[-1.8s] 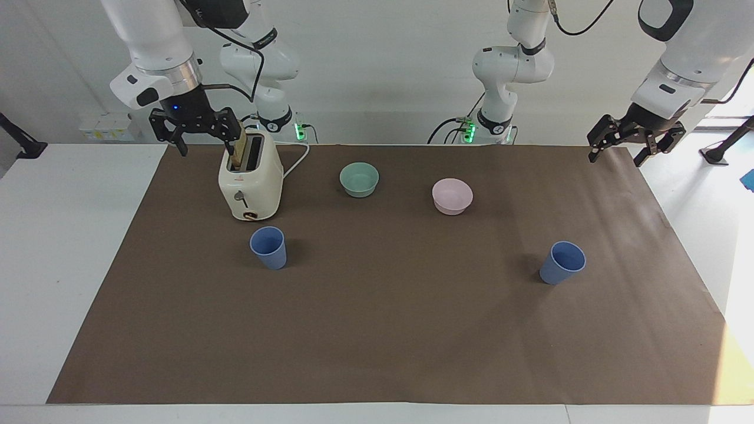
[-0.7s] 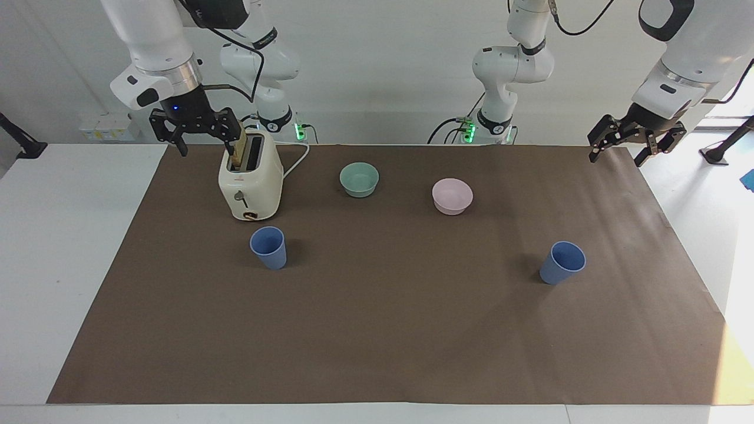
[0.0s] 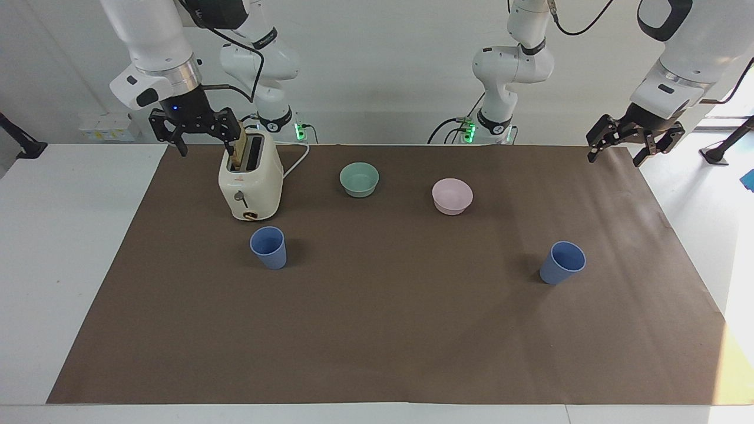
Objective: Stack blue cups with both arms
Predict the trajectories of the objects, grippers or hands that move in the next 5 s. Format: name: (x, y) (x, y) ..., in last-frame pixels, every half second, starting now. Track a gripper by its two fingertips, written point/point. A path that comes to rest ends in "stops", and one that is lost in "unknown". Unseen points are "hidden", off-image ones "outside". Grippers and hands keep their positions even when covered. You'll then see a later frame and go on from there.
robot's left gripper: (593, 160)/(636, 163) (592, 160)/(635, 163) (592, 160)/(635, 163) (592, 160)/(635, 163) (593, 160)/(635, 163) (595, 160)/(638, 163) (594, 160)/(636, 163) (602, 174)/(645, 177) (595, 197)/(636, 201) (586, 220)/(625, 224) (575, 245)/(612, 249)

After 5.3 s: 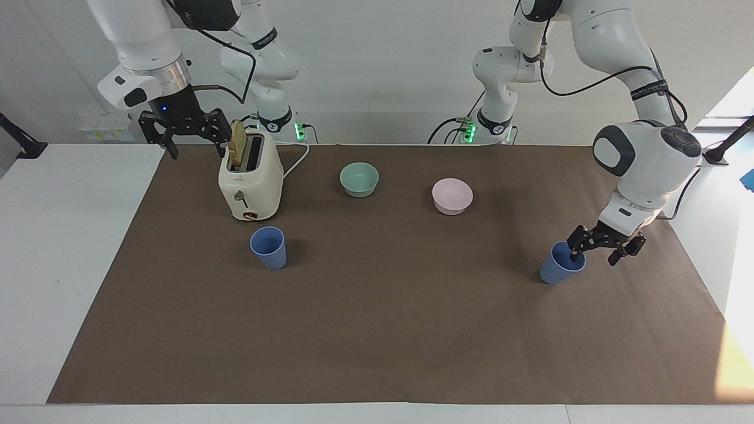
blue cup: (562, 263) (562, 262) (557, 256) (501, 249) (439, 243) (418, 241) stops
robot's left gripper: (575, 260)/(611, 263) (570, 262)/(595, 264) (577, 255)/(578, 255) (515, 247)/(516, 247) (451, 244)/(452, 244) (431, 240)/(433, 240) (424, 239)/(442, 240) (455, 220)/(489, 221) (541, 195)/(579, 199) (583, 177)/(624, 180) (591, 165)/(633, 168)
robot's right gripper: (177, 156)/(221, 155) (177, 157)/(221, 155) (177, 157)/(221, 155) (177, 157)/(221, 155) (178, 157)/(221, 156) (179, 158)/(222, 156) (181, 167)/(224, 166) (200, 197)/(239, 195) (222, 244)/(258, 241) (240, 255)/(273, 253) (255, 255)/(261, 254)

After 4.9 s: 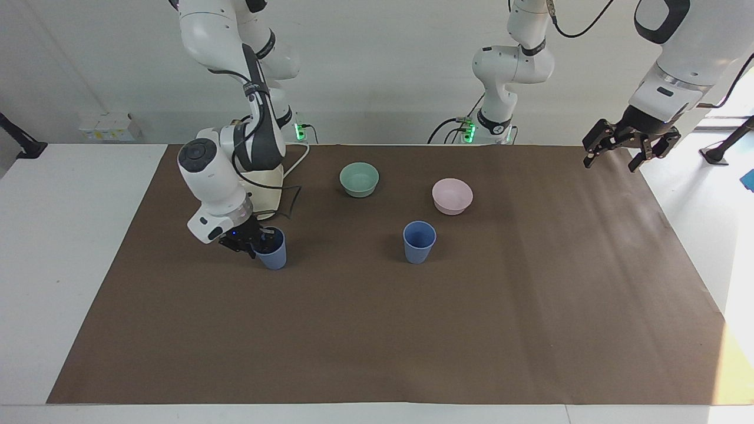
blue cup: (270, 247) (272, 236) (344, 221) (395, 206) (413, 209) (422, 224) (421, 235) stops
robot's right gripper: (254, 256)/(264, 255) (257, 239)/(259, 239) (326, 224)/(328, 224) (378, 205)/(380, 205) (396, 208)/(398, 208) (405, 222)/(407, 222) (406, 225)/(412, 226) (388, 224)/(423, 226) (323, 196)/(363, 203) (240, 145)/(286, 150) (191, 154)/(237, 155)

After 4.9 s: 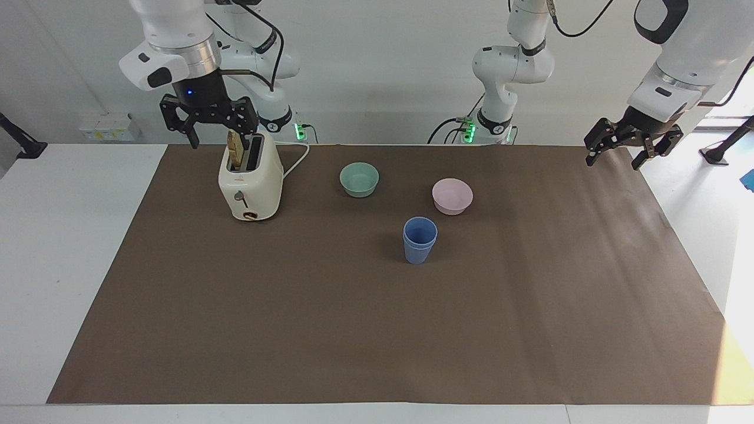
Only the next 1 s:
robot's right gripper: (197, 147)/(243, 148) (197, 163)/(242, 164) (197, 160)/(242, 161)

